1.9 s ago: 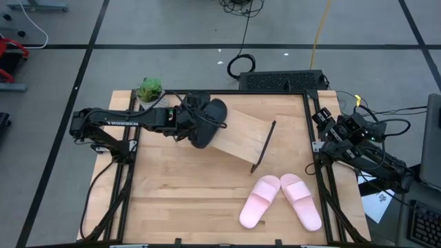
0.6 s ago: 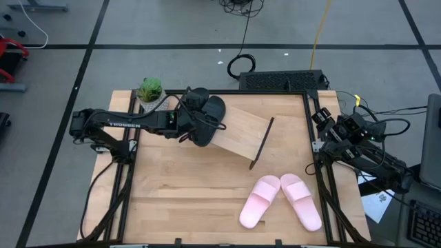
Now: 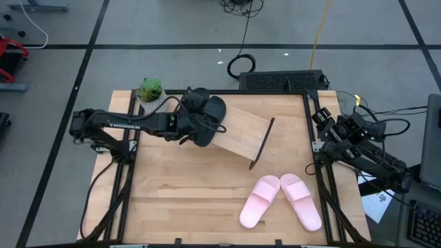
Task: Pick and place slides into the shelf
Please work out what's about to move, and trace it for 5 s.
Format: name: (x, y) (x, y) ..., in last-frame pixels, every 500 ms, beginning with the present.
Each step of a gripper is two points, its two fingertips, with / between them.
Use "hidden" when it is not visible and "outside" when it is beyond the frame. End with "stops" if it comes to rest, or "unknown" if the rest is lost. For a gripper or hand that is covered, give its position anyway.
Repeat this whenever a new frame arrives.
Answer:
robot's left gripper: (204, 108)/(205, 114) (213, 107)/(214, 115) (223, 158)/(224, 167) (237, 178)/(237, 186) (250, 187)/(250, 195) (259, 185)/(258, 192) (257, 191)/(256, 198) (257, 188)/(257, 196) (257, 184)/(257, 191) (258, 192)/(258, 192) (262, 191)/(262, 191)
robot's right gripper: (329, 149)/(320, 139) (329, 151)/(320, 140) (328, 159)/(319, 150) (346, 163)/(336, 154) stops

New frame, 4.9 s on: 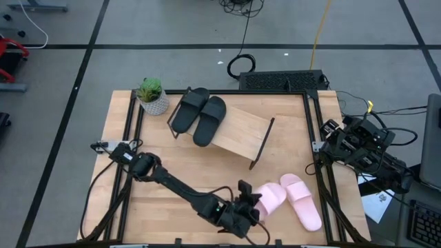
pink slide sandal: (261, 205) (255, 168) (248, 131) (244, 124) (240, 125) (239, 126) (239, 127) (240, 130) (230, 129) (234, 126) (237, 126)
robot's left gripper: (261, 195)/(261, 195) (257, 147)/(257, 147) (245, 107)/(245, 107) (245, 110)/(245, 110) (239, 109)/(239, 109) (239, 112)/(239, 112) (239, 113)/(239, 113) (237, 113)/(237, 113) (224, 112)/(224, 112) (228, 113)/(228, 113) (230, 114)/(230, 114)

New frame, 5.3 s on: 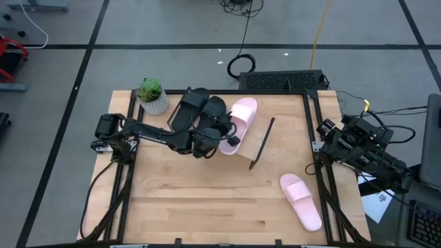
pink slide sandal: (238, 126) (237, 125) (234, 125) (233, 125) (232, 124) (231, 124) stops
robot's left gripper: (232, 112)/(232, 112) (232, 111)/(232, 111) (229, 111)/(229, 111) (229, 110)/(229, 110) (230, 112)/(230, 112) (226, 110)/(226, 110) (226, 110)/(226, 110) (224, 109)/(224, 109) (224, 108)/(225, 109) (222, 106)/(224, 109) (221, 105)/(224, 110)

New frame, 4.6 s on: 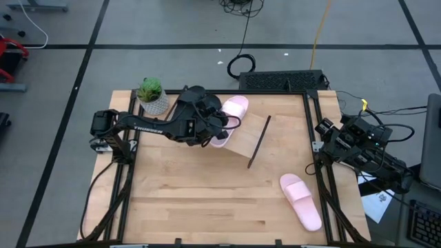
robot's left gripper: (221, 106)/(223, 109) (221, 105)/(224, 110) (221, 108)/(225, 114) (220, 112)/(224, 118) (211, 128)/(216, 135) (206, 134)/(212, 141) (206, 132)/(212, 139) (206, 138)/(211, 145) (204, 147)/(210, 154) (203, 147)/(209, 155) (209, 128)/(215, 135)
robot's right gripper: (339, 161)/(328, 152) (339, 161)/(328, 152) (339, 161)/(328, 152) (339, 161)/(328, 152) (338, 164)/(326, 156) (361, 169)/(348, 161) (389, 193)/(380, 180) (401, 230)/(397, 213) (382, 219)/(379, 202) (377, 181)/(369, 165) (340, 151)/(330, 140)

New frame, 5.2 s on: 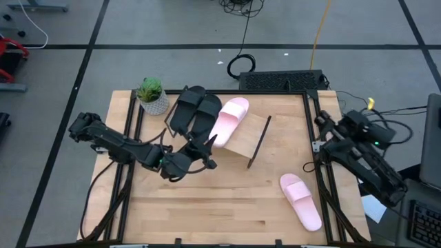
robot's left gripper: (211, 127)/(217, 134) (211, 126)/(216, 133) (215, 145)/(220, 153) (219, 165)/(223, 174) (217, 165)/(221, 174) (218, 162)/(222, 171) (217, 163)/(221, 172) (217, 163)/(220, 172) (214, 141)/(218, 149) (190, 108)/(197, 116) (180, 101)/(188, 108)
robot's right gripper: (326, 149)/(317, 140) (312, 158)/(302, 153) (310, 161)/(300, 156) (308, 157)/(298, 152) (310, 163)/(300, 157) (300, 161)/(291, 156) (292, 164)/(287, 163) (285, 156)/(280, 155) (284, 139)/(279, 138) (280, 128)/(275, 127) (270, 128)/(267, 125)

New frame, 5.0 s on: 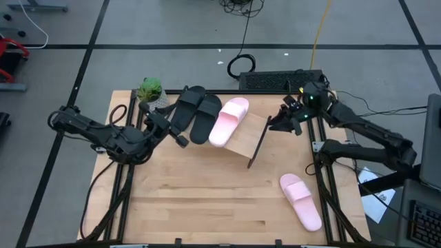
robot's right gripper: (270, 128)/(267, 125) (286, 149)/(286, 144) (295, 163)/(296, 157) (302, 170)/(300, 163) (303, 177)/(300, 170) (301, 183)/(297, 176) (301, 188)/(296, 182) (298, 190)/(294, 183) (297, 190)/(293, 184) stops

